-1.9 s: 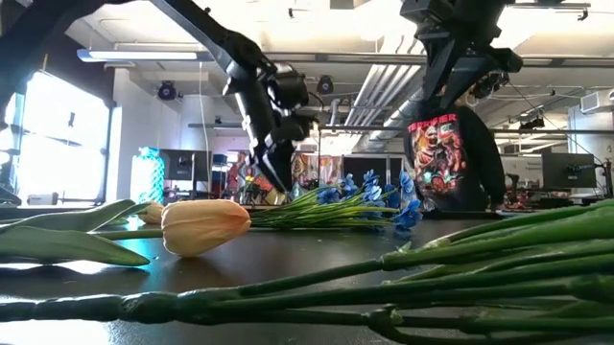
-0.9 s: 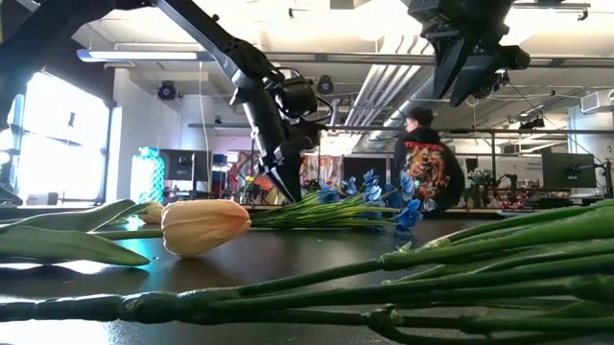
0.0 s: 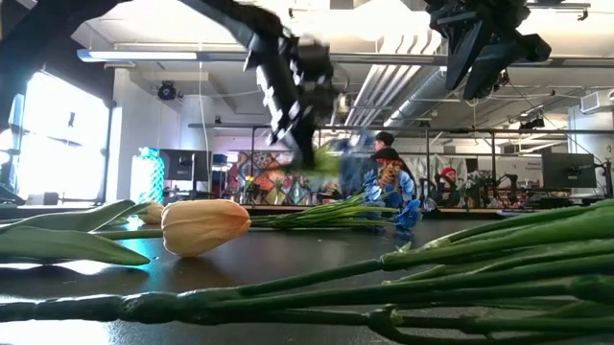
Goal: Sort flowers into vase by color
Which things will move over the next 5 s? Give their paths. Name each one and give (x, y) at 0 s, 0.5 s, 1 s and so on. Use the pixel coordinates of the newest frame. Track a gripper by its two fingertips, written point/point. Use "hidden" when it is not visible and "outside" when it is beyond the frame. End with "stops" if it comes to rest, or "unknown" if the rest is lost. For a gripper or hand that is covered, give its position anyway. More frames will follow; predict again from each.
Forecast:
blue flower bunch: (331, 163) (332, 162) (333, 207) stops
red rose: hidden hidden hidden hidden hidden (317, 155) (321, 90) hidden hidden hidden hidden
left gripper: (311, 168)/(307, 168) (316, 170)/(312, 169) (305, 188)/(298, 188) (285, 210)/(279, 209) (281, 206)/(276, 205) (292, 174)/(288, 174) (325, 86)/(321, 85) outside outside outside (408, 0)/(406, 0)
right gripper: (449, 91)/(466, 101) (448, 90)/(464, 101) (443, 90)/(460, 101) (443, 90)/(460, 100) (439, 74)/(457, 85) (433, 35)/(449, 50) outside outside outside outside outside

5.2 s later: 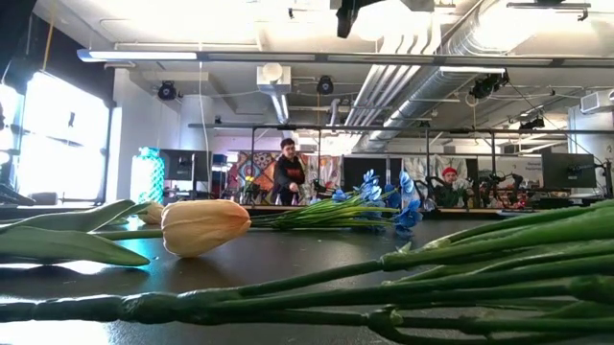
left gripper: (408, 0)/(406, 0) (411, 5)/(408, 2) (411, 5)/(408, 2) (410, 6)/(407, 3) (411, 6)/(408, 3) (411, 5)/(408, 2) (413, 4)/(410, 1) (417, 14)/(420, 4) (407, 53)/(419, 33) (357, 105)/(369, 92) (320, 134)/(330, 126)

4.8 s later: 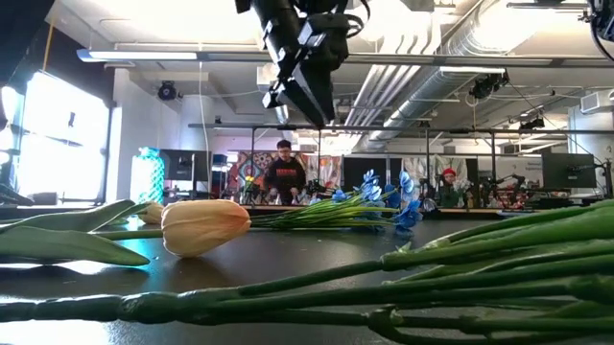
blue flower bunch: (355, 208) (355, 208) (356, 207) (356, 206) (356, 195) (345, 136) (310, 48) (286, 10) (265, 16) (271, 30) (278, 34)
left gripper: (322, 128)/(333, 122) (316, 145)/(324, 135) (309, 171)/(315, 164) (302, 198)/(306, 193) (298, 208)/(301, 205) (302, 142)/(306, 139) (294, 52)/(296, 48) (291, 3)/(293, 1) outside outside outside
right gripper: outside outside outside outside outside outside (338, 0)/(343, 16) (319, 0)/(324, 1) outside outside outside

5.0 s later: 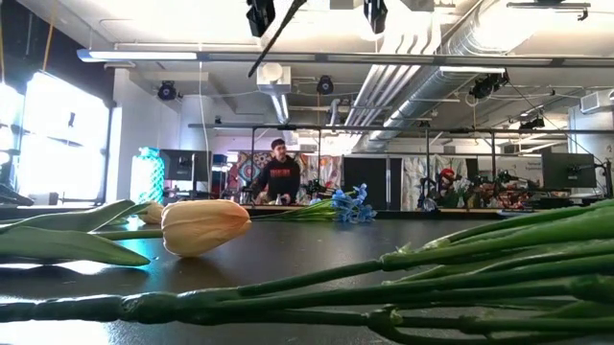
blue flower bunch: (278, 34) (246, 25) (175, 21) (148, 10) hidden hidden (91, 14) hidden hidden hidden hidden
right gripper: outside outside outside outside (318, 8)/(320, 10) (313, 22)/(314, 26) (313, 23)/(314, 27) (315, 17)/(316, 22) (318, 12)/(319, 17) (315, 1)/(324, 23) (309, 7)/(327, 34)

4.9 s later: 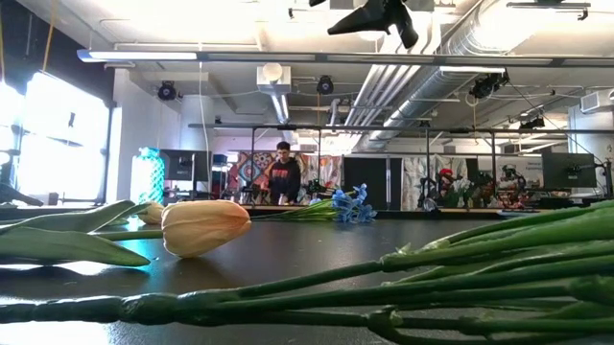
right gripper: (309, 5)/(327, 33) (310, 18)/(328, 42) (307, 29)/(324, 52) (306, 29)/(323, 53) (306, 27)/(321, 52) (304, 19)/(320, 46) (303, 11)/(318, 40) (304, 7)/(317, 32) (306, 2)/(315, 25) (301, 42)/(313, 62) (290, 111)/(311, 129)

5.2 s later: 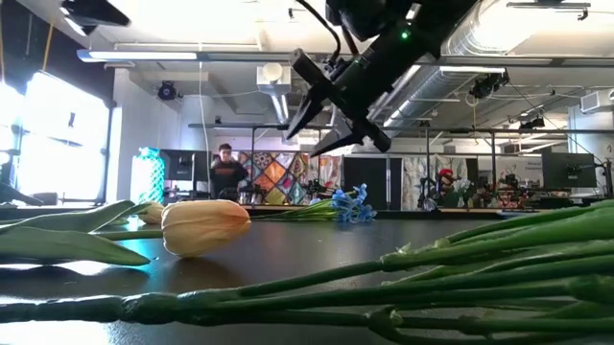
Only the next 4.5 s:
blue flower bunch: (333, 207) (333, 207) (333, 207) (333, 207) (333, 207) (333, 205) (275, 137) (178, 26) (161, 14) (136, 23)
left gripper: (130, 21)/(128, 25) (193, 56)/(194, 74) (255, 123)/(248, 130) (266, 182)/(259, 183) (274, 214)/(267, 211) (272, 216)/(268, 214) (263, 143)/(259, 142) (247, 25)/(243, 24) outside outside
right gripper: (286, 139)/(310, 156) (299, 143)/(322, 159) (324, 160)/(346, 174) (333, 163)/(355, 176) (335, 164)/(357, 176) (331, 162)/(355, 174) outside outside outside outside

